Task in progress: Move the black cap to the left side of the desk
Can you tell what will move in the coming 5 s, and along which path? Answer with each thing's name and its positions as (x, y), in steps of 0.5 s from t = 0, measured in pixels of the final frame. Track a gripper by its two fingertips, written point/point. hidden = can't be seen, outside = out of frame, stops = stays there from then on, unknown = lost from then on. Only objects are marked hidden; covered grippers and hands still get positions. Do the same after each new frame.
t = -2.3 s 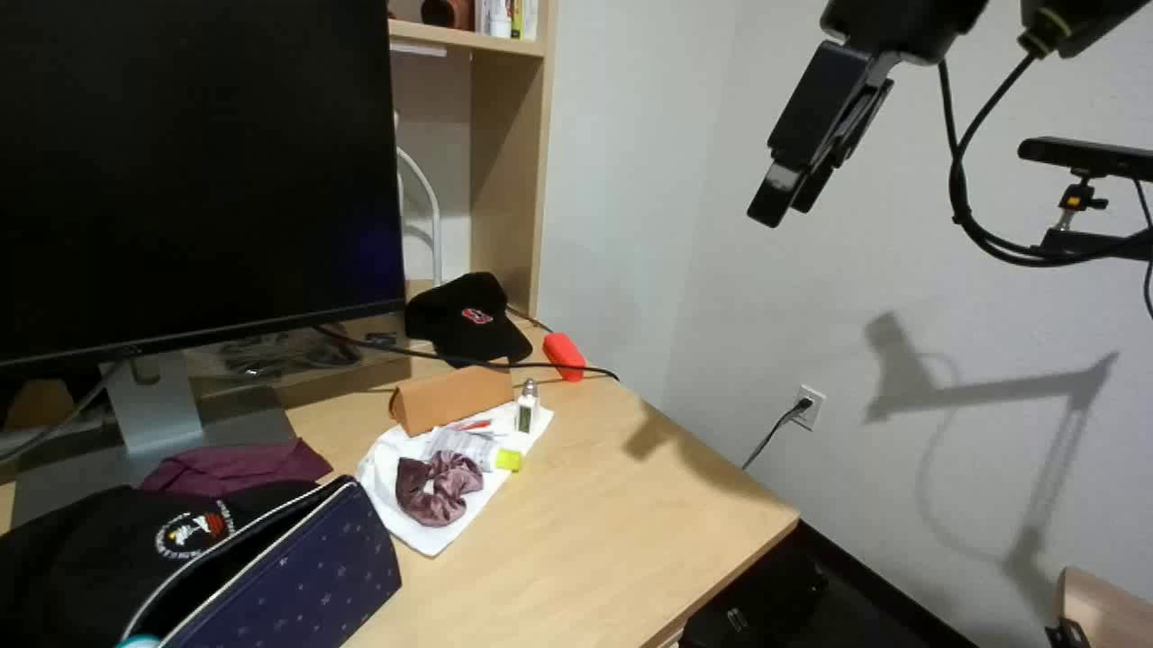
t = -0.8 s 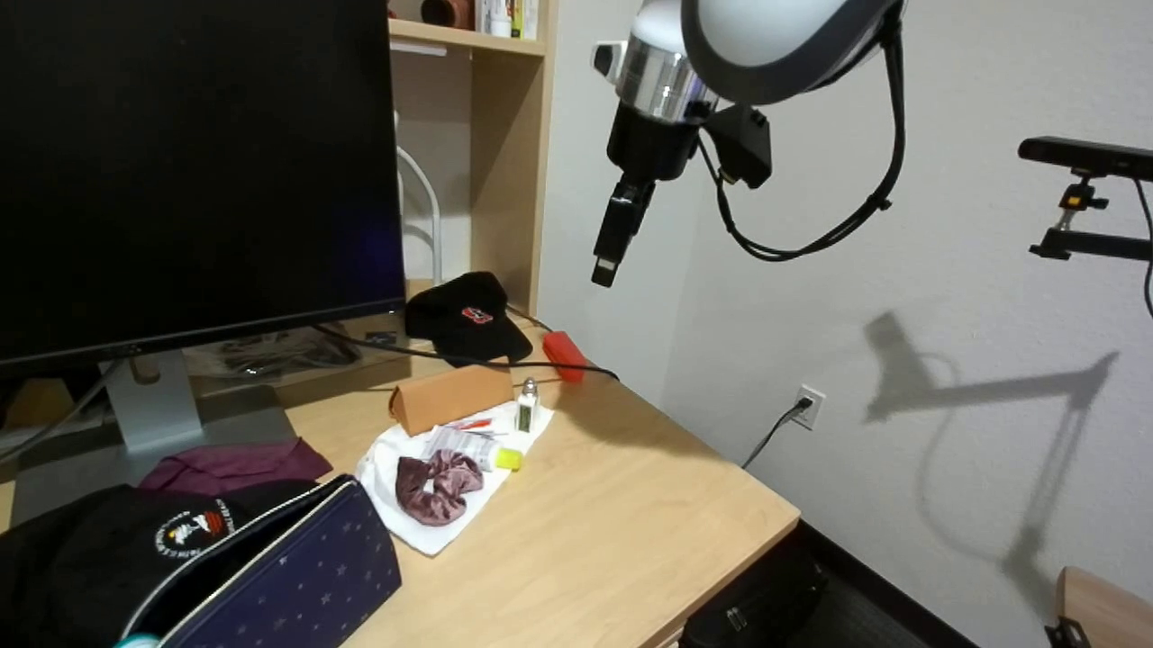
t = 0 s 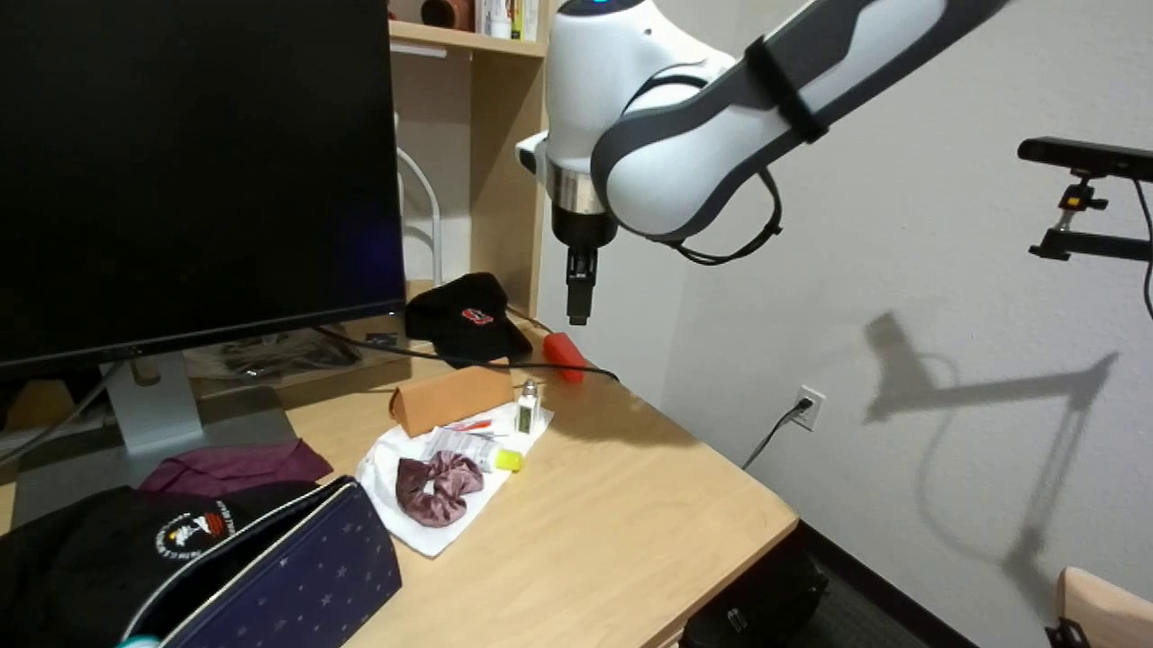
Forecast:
gripper: (582, 271)/(578, 319) (569, 287)/(566, 335) (565, 295)/(562, 341) (547, 313)/(545, 358) (514, 320)/(517, 366) (508, 332)/(515, 373) (508, 336)/(512, 357) (507, 332)/(508, 335) (512, 282)/(512, 288) (524, 262)/(523, 269) (513, 295)/(511, 324)

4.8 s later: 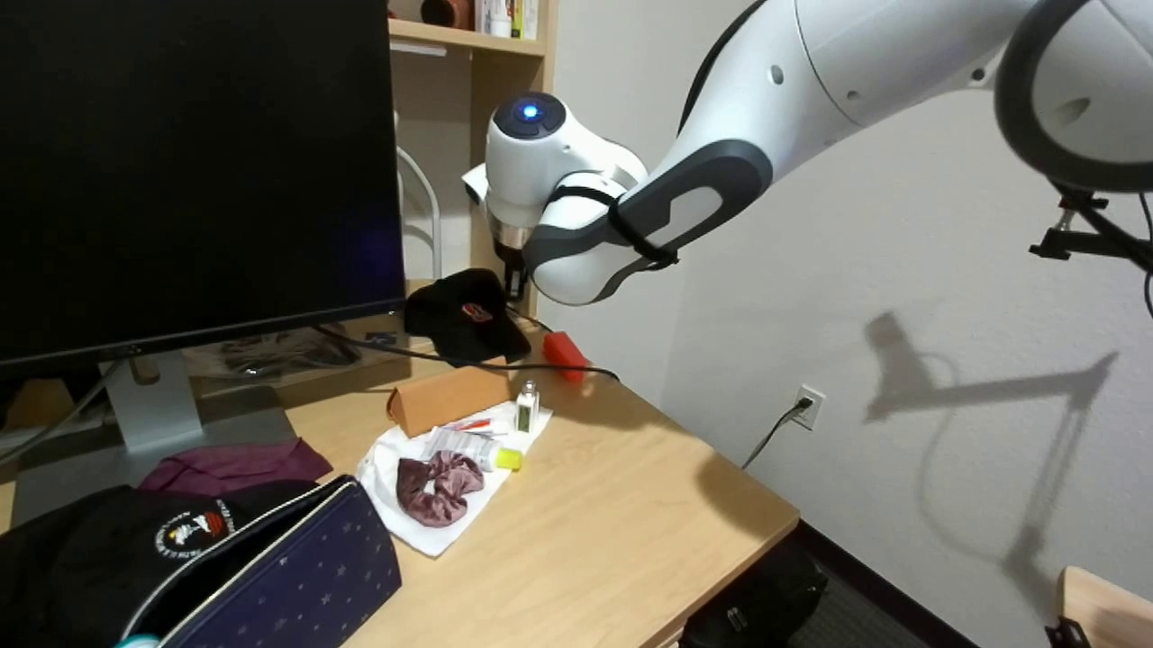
black baseball cap: (465, 317) (464, 317) (464, 317) (463, 317) (461, 313) (459, 309) (460, 298) (469, 267) (478, 236) (480, 216) (484, 229)
gripper: (518, 276)/(515, 297) (513, 317)/(514, 359) (509, 334)/(514, 379) (508, 326)/(517, 371) (509, 313)/(519, 358) (513, 317)/(518, 341) (516, 303)/(517, 310) (537, 256)/(537, 261) (547, 218)/(545, 223) (555, 195)/(553, 200) (582, 213)/(579, 217)

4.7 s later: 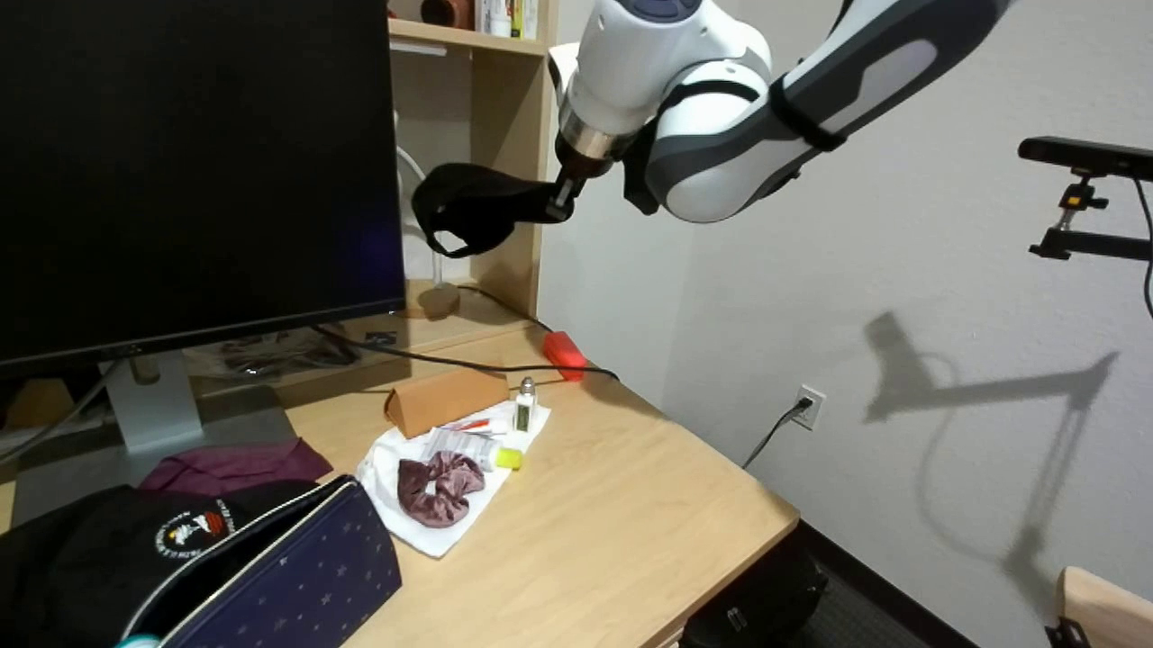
black baseball cap: (481, 207) (486, 247) (492, 288) (511, 234) (530, 180) (424, 224) (249, 265) (144, 321) (50, 378) (47, 457) (72, 562)
gripper: (564, 198)/(562, 203) (585, 237)/(583, 242) (581, 259)/(579, 264) (587, 256)/(585, 261) (634, 152)/(632, 156) (567, 181)/(567, 187) (455, 208)/(454, 215) (311, 268)/(310, 276) (208, 336)/(205, 345) (151, 402)/(150, 412) (162, 424)/(167, 460)

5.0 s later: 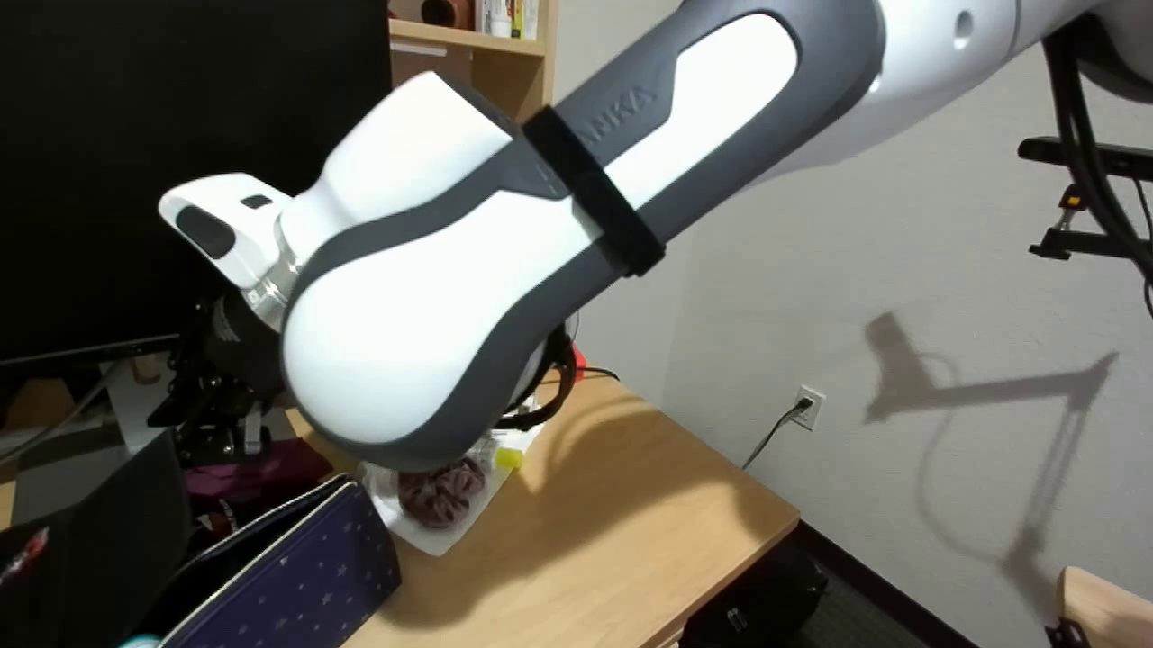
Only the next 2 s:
gripper: (162, 424)/(167, 460) (299, 294)/(304, 359) (483, 214)/(482, 274) (603, 250)/(597, 305) (683, 327)/(661, 379)

